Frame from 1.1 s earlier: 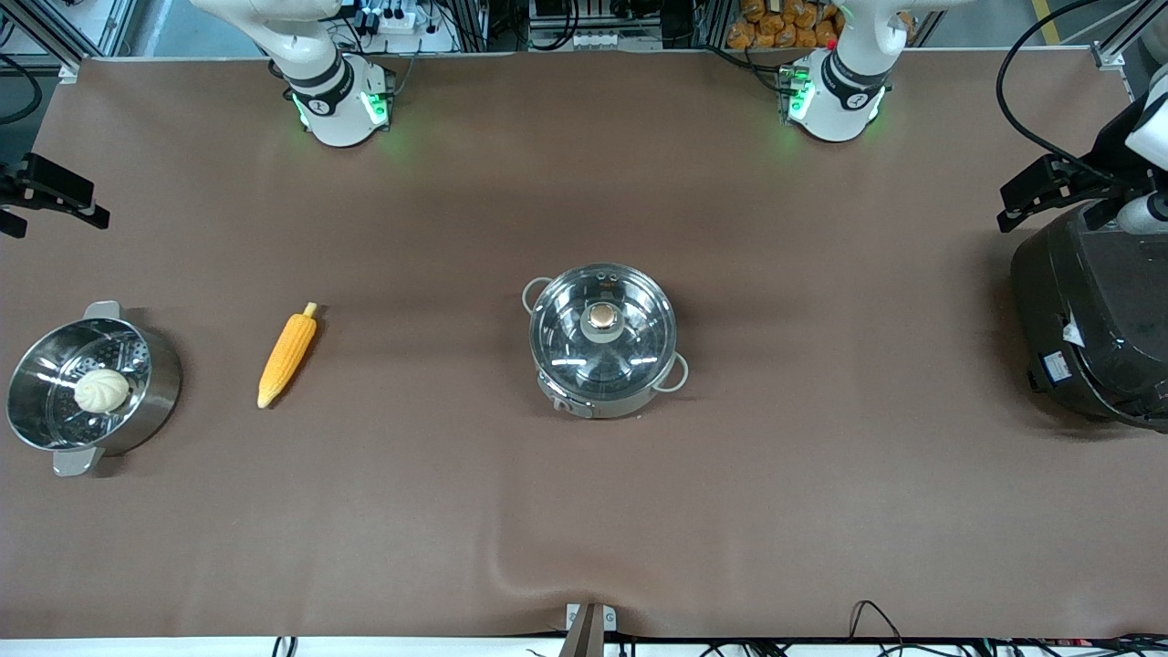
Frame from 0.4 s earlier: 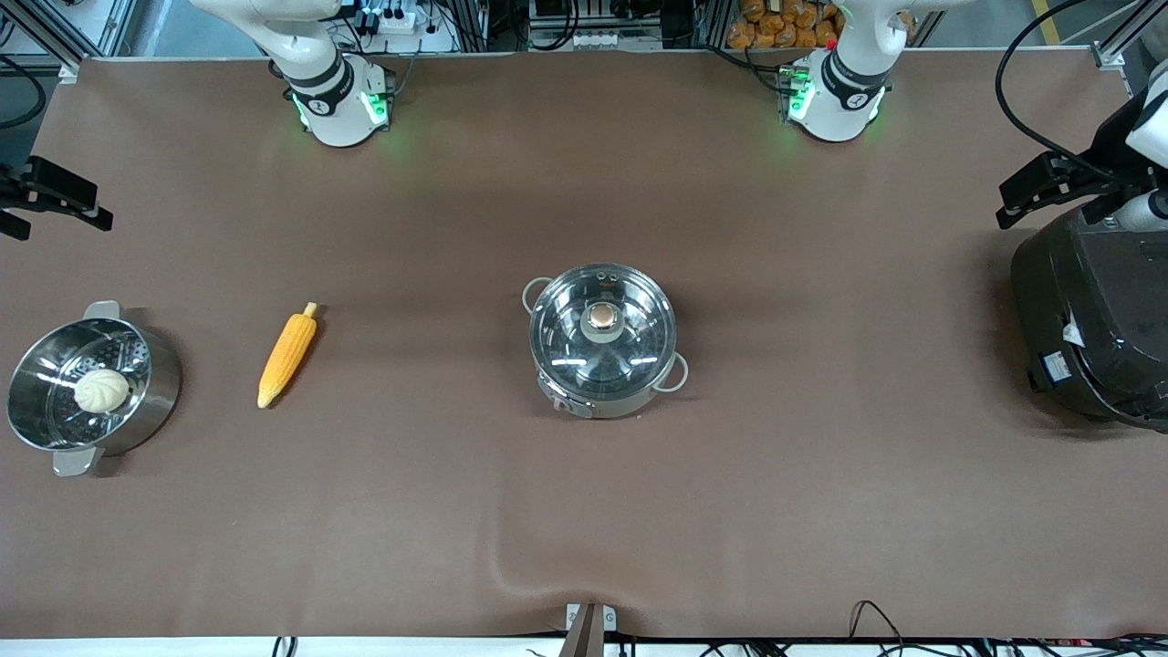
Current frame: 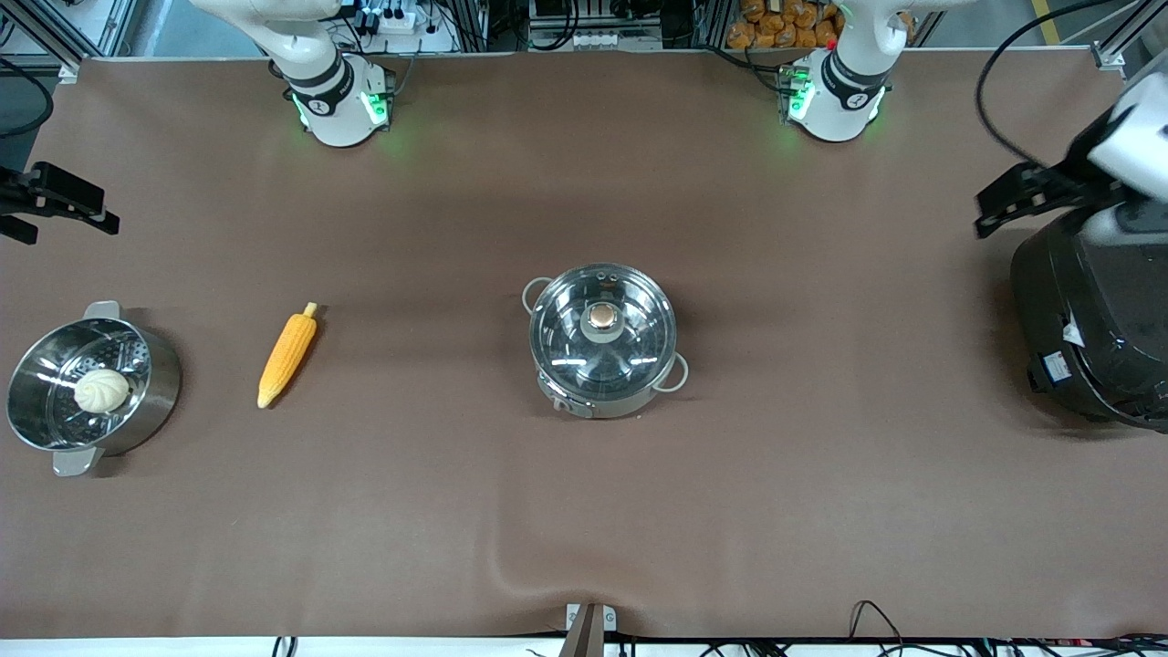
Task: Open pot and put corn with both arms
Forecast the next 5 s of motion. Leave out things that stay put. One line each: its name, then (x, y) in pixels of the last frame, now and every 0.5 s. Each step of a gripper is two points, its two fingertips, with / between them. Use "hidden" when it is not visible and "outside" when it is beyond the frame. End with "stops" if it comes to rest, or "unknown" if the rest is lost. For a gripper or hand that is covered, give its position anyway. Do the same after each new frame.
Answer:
yellow corn cob: (287, 354) (287, 354) (287, 354) (287, 354) (287, 354) (287, 354) (287, 354) (286, 354) (285, 354) (286, 352) (372, 346)
glass pot lid with knob: (602, 328) (602, 328) (602, 328) (602, 328) (602, 328) (602, 328) (602, 328) (605, 329) (642, 333) (783, 331) (843, 337)
robot's left gripper: (985, 231)/(1064, 227) (833, 282)/(904, 276) (658, 292)/(720, 277) (604, 297)/(661, 282) (574, 320)/(628, 305) (572, 324)/(624, 310) (583, 326)/(619, 316) (588, 327)/(616, 319) (609, 331)/(639, 321) (791, 330)/(825, 319) (872, 353)/(902, 341)
robot's right gripper: (39, 236)/(114, 227) (42, 236)/(117, 227) (45, 237)/(119, 228) (121, 325)/(188, 315) (191, 343)/(245, 341) (222, 340)/(270, 351) (243, 345)/(286, 361) (270, 347)/(310, 365) (266, 346)/(298, 362) (279, 347)/(294, 355) (334, 355)/(354, 357)

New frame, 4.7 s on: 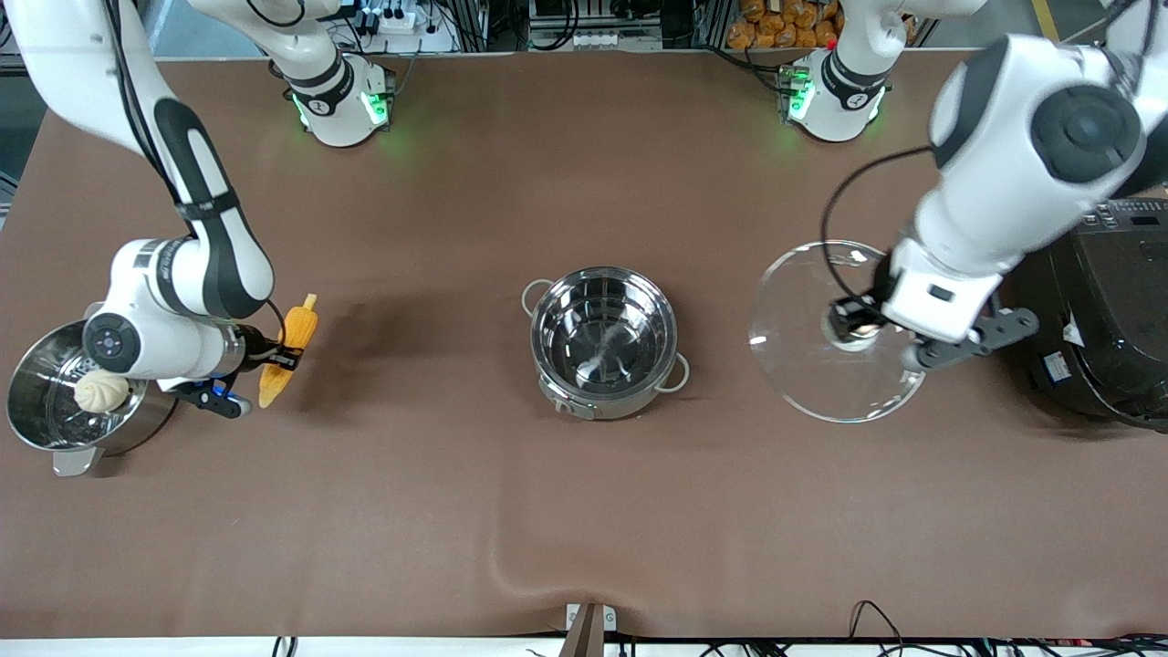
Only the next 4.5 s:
yellow corn cob: (287, 350) (412, 344) (538, 338) (607, 339) stops
glass pot lid with knob: (841, 330) (843, 340) (846, 350) (843, 358) stops
robot's left gripper: (840, 334)/(873, 322) (863, 361)/(891, 351) (844, 358)/(869, 350) (840, 357)/(866, 350) (861, 377)/(911, 361) (940, 369)/(1005, 350) (1000, 335)/(1071, 315) (1018, 278)/(1093, 265) (1025, 245)/(1105, 235) (1003, 241)/(1085, 236)
robot's right gripper: (280, 347)/(297, 353) (406, 343)/(427, 343) (584, 303)/(604, 301) (592, 339)/(613, 338) (562, 329)/(617, 329) (378, 330)/(440, 346) (235, 311)/(298, 319) (60, 212)/(128, 214) (2, 184)/(78, 183) (4, 200)/(84, 195)

